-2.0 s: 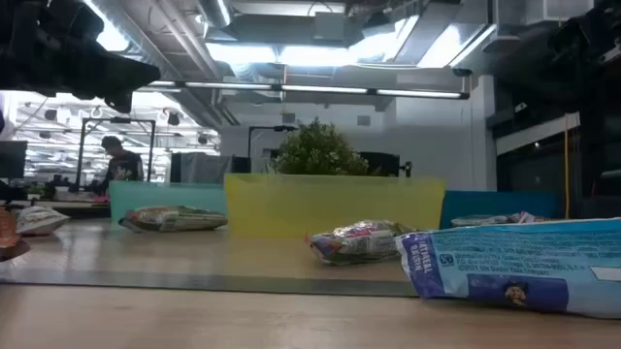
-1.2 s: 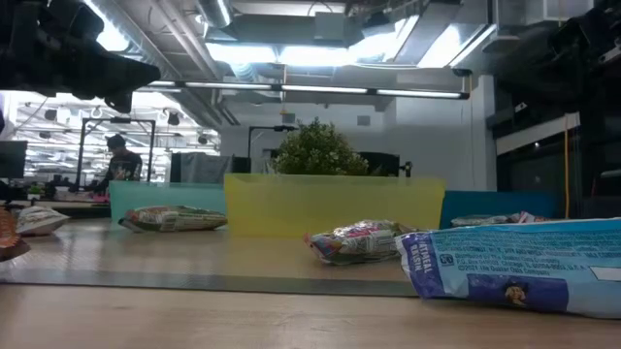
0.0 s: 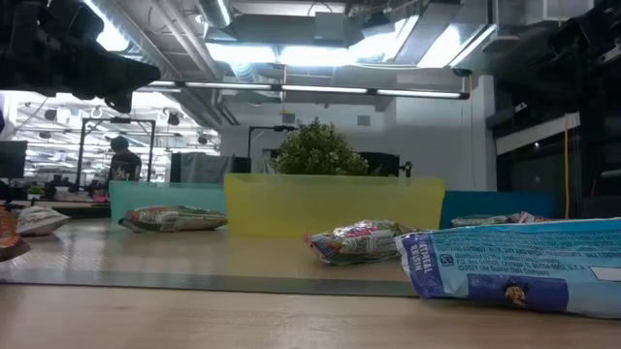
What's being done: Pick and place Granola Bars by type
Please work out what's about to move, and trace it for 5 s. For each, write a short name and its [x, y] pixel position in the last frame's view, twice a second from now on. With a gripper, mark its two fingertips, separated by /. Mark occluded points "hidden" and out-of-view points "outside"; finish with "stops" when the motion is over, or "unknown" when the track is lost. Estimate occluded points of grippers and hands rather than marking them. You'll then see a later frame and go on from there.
robot's right gripper: [498, 82]/[496, 84] [498, 82]/[496, 84] [498, 82]/[496, 84] [498, 82]/[496, 84] [498, 82]/[496, 84] [498, 82]/[496, 84] [498, 73]/[496, 75] [507, 62]/[506, 64] [537, 100]/[534, 101] [550, 128]/[527, 136] [562, 224]/[542, 210]

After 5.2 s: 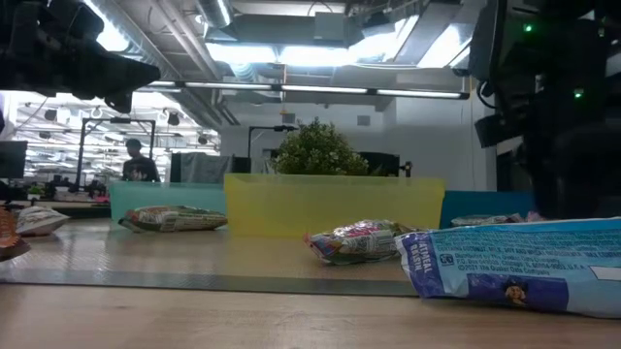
green and red granola bar: [572, 229] [577, 229] [577, 229] [576, 229] [566, 226] [550, 204] [502, 130] [472, 103] [463, 136] [461, 163] hidden
robot's right gripper: [570, 236]/[546, 226] [573, 212]/[535, 216] [576, 230]/[533, 231] [581, 261]/[541, 253] [559, 258]/[542, 253] [518, 213]/[510, 213] [469, 126]/[467, 126] [445, 94]/[447, 94] [435, 138]/[438, 137] [439, 179]/[442, 178] [436, 183]/[442, 180]

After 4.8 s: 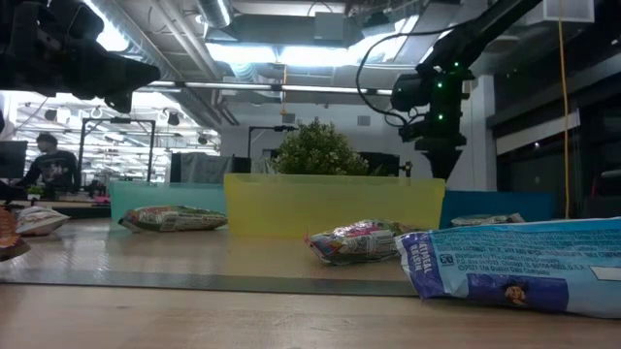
robot's right gripper: [437, 186]/[441, 184] [439, 176]/[445, 173] [455, 151]/[460, 149] [488, 100]/[490, 103] [534, 45]/[531, 60] [582, 12]/[566, 41] outside outside outside outside outside

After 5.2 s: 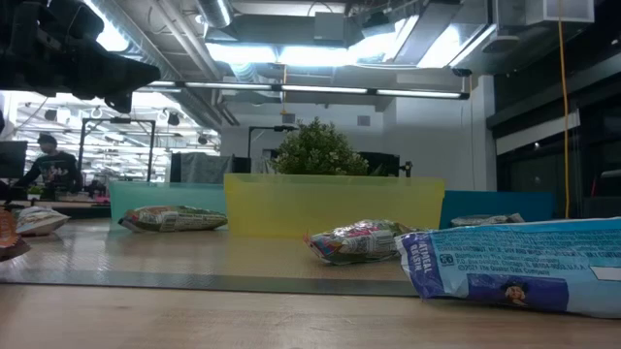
green and red granola bar: hidden hidden hidden hidden hidden [523, 51] [514, 39] [498, 17] [490, 31] [482, 44] [486, 57]
robot's right gripper: outside outside outside outside [609, 130]/[603, 132] [534, 60]/[531, 63] [489, 10]/[488, 12] outside [466, 8]/[466, 10] [466, 39]/[467, 41] [469, 53]/[470, 54]

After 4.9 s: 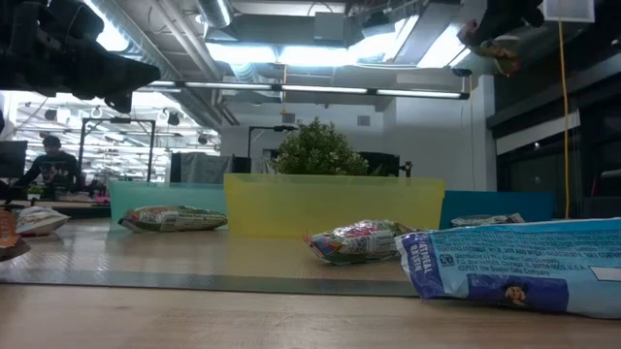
green and red granola bar: [489, 48] [475, 91] [471, 129] [470, 166] [474, 192] hidden hidden hidden hidden hidden hidden
robot's right gripper: [472, 46]/[474, 47] [458, 93]/[459, 93] [449, 144]/[450, 144] [449, 171]/[450, 171] [460, 194]/[461, 194] [459, 201]/[461, 201] [459, 201]/[462, 201] [456, 201]/[464, 200] [446, 181]/[454, 180] [433, 151]/[439, 152] [448, 136]/[453, 136]

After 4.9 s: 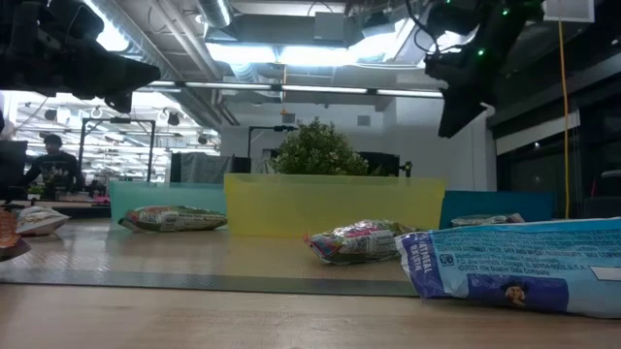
silver-wrapped granola bar: [489, 222] [489, 222] [489, 222] [489, 222] [489, 222] [489, 222] [486, 222] [482, 213] [479, 165] [476, 118] [465, 65]
robot's right gripper: [442, 136]/[448, 137] [458, 135]/[464, 136] [462, 135]/[468, 137] [498, 181]/[505, 180] [477, 191]/[497, 191] [485, 223]/[506, 216] [484, 237]/[500, 231] [491, 236]/[497, 233] [501, 223]/[503, 222] [491, 131]/[492, 135] [468, 56]/[466, 64]

